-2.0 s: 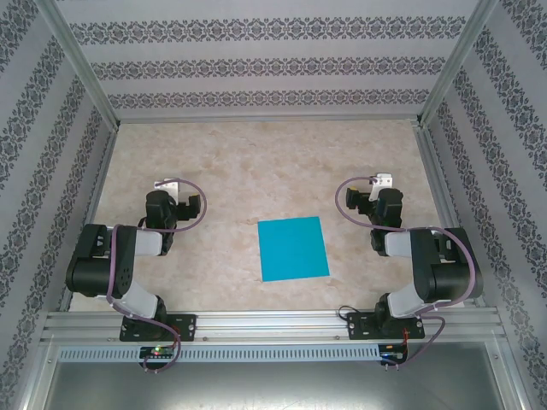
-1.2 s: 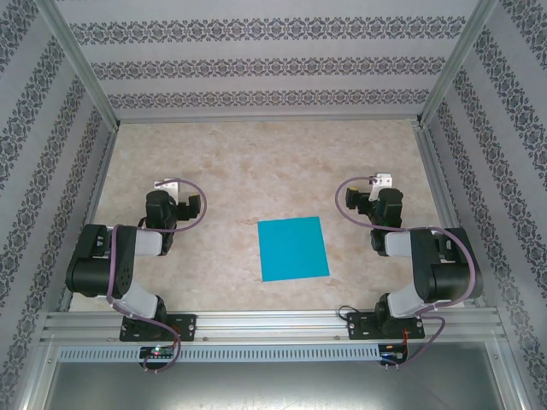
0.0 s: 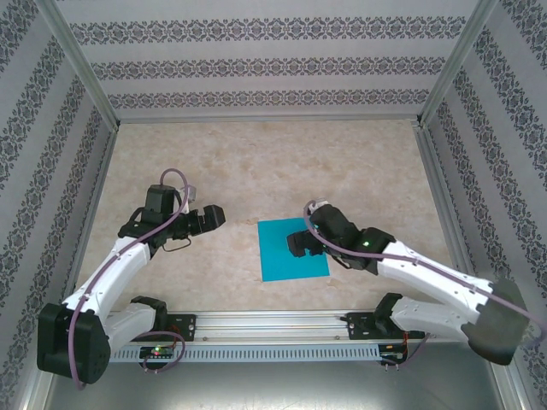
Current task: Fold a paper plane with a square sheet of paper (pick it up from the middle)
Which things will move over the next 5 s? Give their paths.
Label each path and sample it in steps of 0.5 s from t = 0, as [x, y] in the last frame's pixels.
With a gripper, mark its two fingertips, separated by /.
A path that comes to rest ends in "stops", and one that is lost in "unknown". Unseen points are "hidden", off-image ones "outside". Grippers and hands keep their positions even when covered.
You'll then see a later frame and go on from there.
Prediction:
teal square paper sheet: [293, 249] [293, 249] [293, 248] [290, 243] [283, 226] [280, 220] stops
robot's left gripper: [202, 224]/[224, 217] [203, 232]/[225, 225] [202, 234]/[225, 226] [200, 234]/[223, 227] stops
robot's right gripper: [294, 238]/[323, 230] [284, 241]/[313, 237] [277, 243]/[305, 239] [271, 235]/[299, 233] [267, 215]/[294, 216] [264, 208]/[291, 209] [268, 218]/[295, 213] [268, 218]/[294, 215] [268, 215]/[294, 215] stops

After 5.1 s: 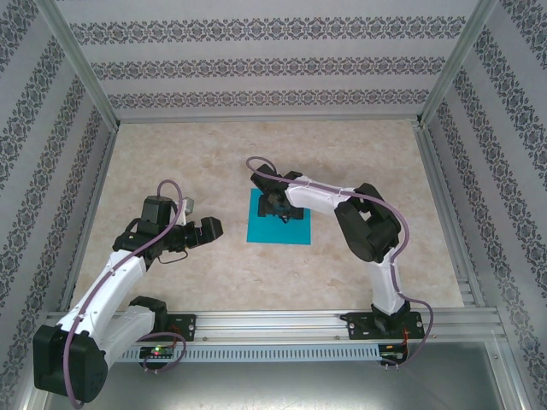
teal square paper sheet: [279, 216] [278, 215] [276, 213] [271, 211] [259, 207] [252, 207] [260, 223] [266, 226] [267, 227] stops
robot's left gripper: [200, 237]/[222, 230] [200, 238]/[223, 230] [200, 238]/[223, 230] [200, 238]/[223, 230] [200, 230]/[222, 223] [207, 219]/[226, 211] [234, 229]/[251, 224] [254, 226]/[261, 224] [261, 229]/[265, 229] [262, 228]/[266, 228] [266, 222]/[271, 222]
robot's right gripper: [269, 211]/[294, 213] [268, 211]/[291, 212] [268, 209]/[288, 210] [273, 210]/[282, 210] [264, 196]/[270, 197] [254, 203]/[259, 204] [263, 218]/[269, 220] [270, 221]/[276, 224] [271, 222]/[279, 225] [275, 222]/[284, 225] [279, 223]/[287, 226]

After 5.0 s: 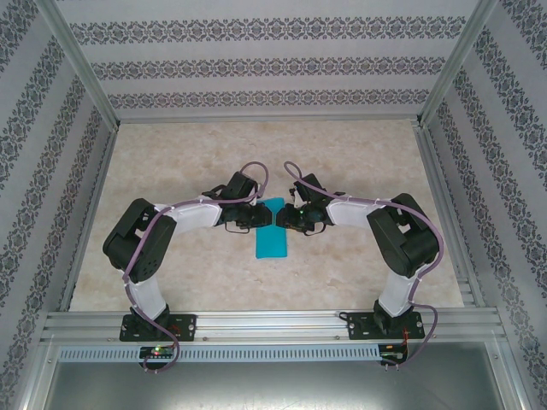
robot's left gripper: [266, 222]/[271, 222] [261, 215]/[269, 214] [258, 215]/[266, 214] [258, 217]/[265, 216] [256, 219]/[263, 219] [255, 222]/[262, 222] [254, 223]/[261, 223] [250, 221]/[257, 220] [242, 223]/[250, 222] stops

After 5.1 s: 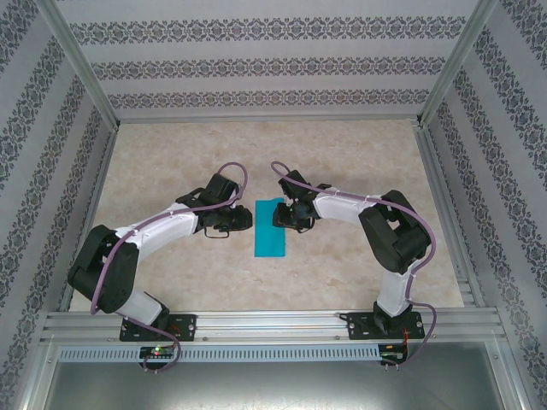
robot's left gripper: [242, 223]/[250, 223] [242, 223]/[250, 223] [244, 225]/[251, 224] [252, 226]/[257, 225] [255, 225]/[261, 224] [263, 227]/[265, 226] stops

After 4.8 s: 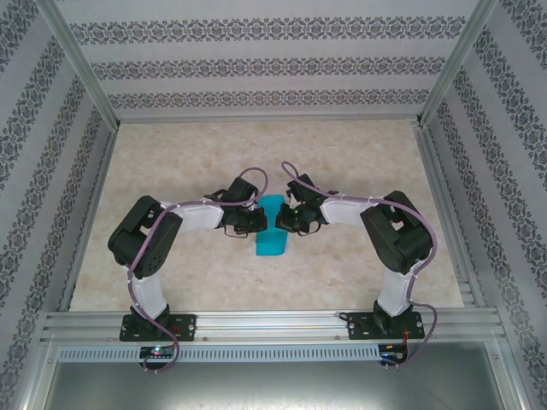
robot's right gripper: [278, 226]/[278, 226] [280, 229]/[280, 229] [278, 219]/[278, 219] [281, 218]/[281, 218] [290, 213]/[290, 213] [279, 209]/[279, 209] [286, 202]/[286, 202] [288, 196]/[288, 196] [277, 210]/[277, 210] [282, 222]/[283, 222] [286, 225]/[286, 225]

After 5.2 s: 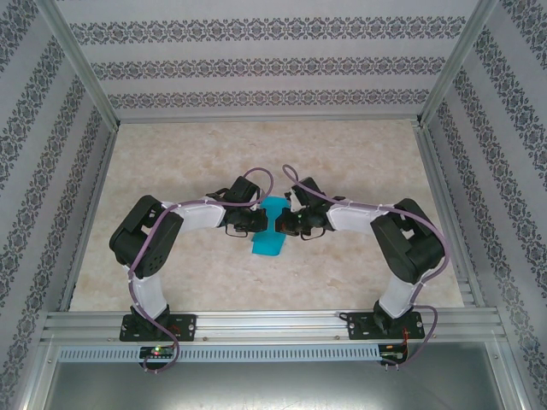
robot's right gripper: [277, 229]/[277, 229] [278, 236]/[278, 236] [286, 246]/[286, 246] [276, 234]/[276, 235] [275, 247]/[275, 247] [284, 261]/[285, 261] [274, 245]/[274, 245] [282, 255]/[282, 255] [289, 248]/[290, 249] [283, 238]/[289, 241] [277, 231]/[283, 235]

